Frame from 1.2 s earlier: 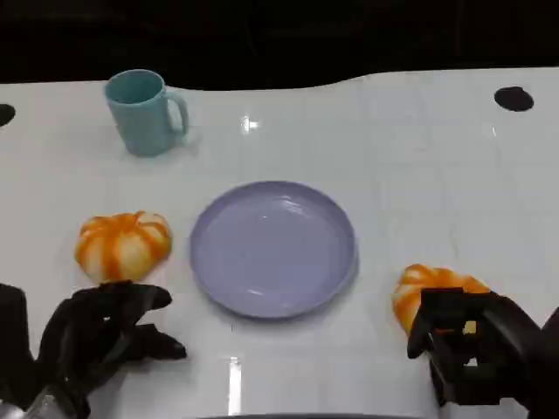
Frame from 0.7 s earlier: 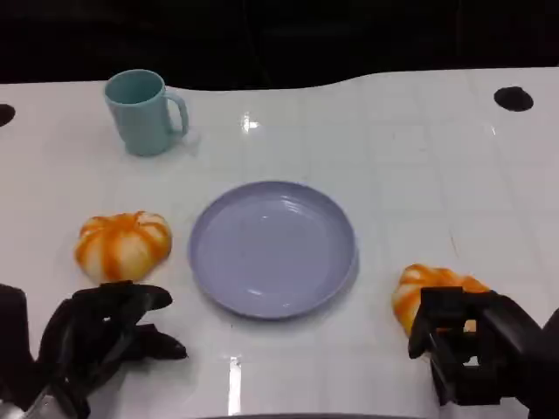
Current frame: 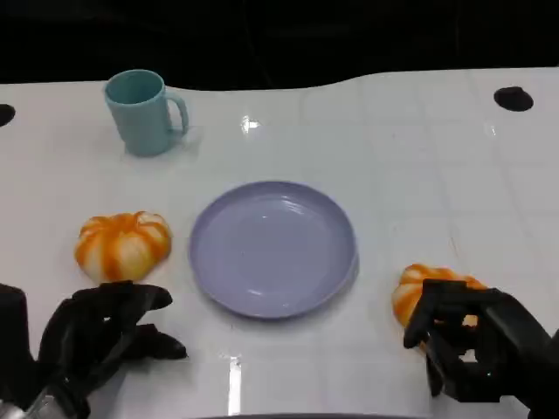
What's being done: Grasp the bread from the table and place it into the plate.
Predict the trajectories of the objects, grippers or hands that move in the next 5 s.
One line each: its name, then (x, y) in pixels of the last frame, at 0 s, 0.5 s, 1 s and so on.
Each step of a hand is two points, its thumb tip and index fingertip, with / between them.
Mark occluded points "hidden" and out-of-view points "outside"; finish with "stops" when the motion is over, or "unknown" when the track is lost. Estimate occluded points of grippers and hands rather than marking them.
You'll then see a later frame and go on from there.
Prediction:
orange-striped bread roll: (442, 307) (442, 307) (442, 307) (442, 307) (442, 307) (442, 307) (442, 307) (441, 307) (445, 300) (458, 283) (453, 259)
left robot hand: (185, 354)/(170, 299) (186, 352)/(171, 298) (187, 351)/(173, 297) (188, 352)/(174, 297) (190, 353)/(177, 298) (192, 354)/(179, 299) (197, 359)/(185, 303) (203, 358)/(193, 301) (204, 354)/(199, 294) (204, 351)/(202, 290) (205, 352)/(205, 289)
right robot hand: (428, 333)/(408, 345) (423, 340)/(404, 294) (417, 347)/(399, 242) (421, 359)/(396, 228) (434, 370)/(394, 239) (456, 368)/(393, 254) (450, 358)/(393, 263) (445, 355)/(391, 274) (443, 340)/(400, 278) (440, 324)/(418, 294) (430, 301)/(414, 281)

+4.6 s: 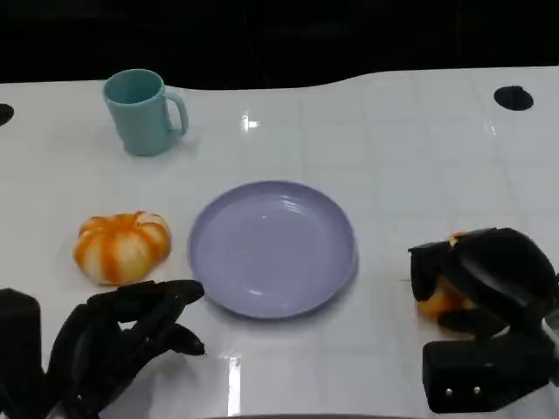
orange-striped bread roll: (460, 279) (451, 254) (414, 214) (354, 206) (331, 204) (303, 212) (275, 221) (246, 229) stops
left robot hand: (204, 351)/(203, 289) (205, 352)/(205, 289) (206, 350)/(208, 286) (210, 351)/(211, 287) (207, 350)/(210, 285) (210, 351)/(213, 287) (213, 353)/(216, 288) (216, 354)/(219, 289) (217, 354)/(215, 291) (218, 356)/(212, 294) (215, 363)/(209, 300)
right robot hand: (439, 320)/(422, 298) (428, 297)/(412, 277) (395, 254)/(384, 234) (336, 238)/(325, 219) (314, 233)/(300, 214) (323, 249)/(297, 214) (331, 266)/(294, 215) (339, 282)/(291, 216) (365, 300)/(334, 268) (392, 322)/(375, 316) (415, 350)/(399, 340)

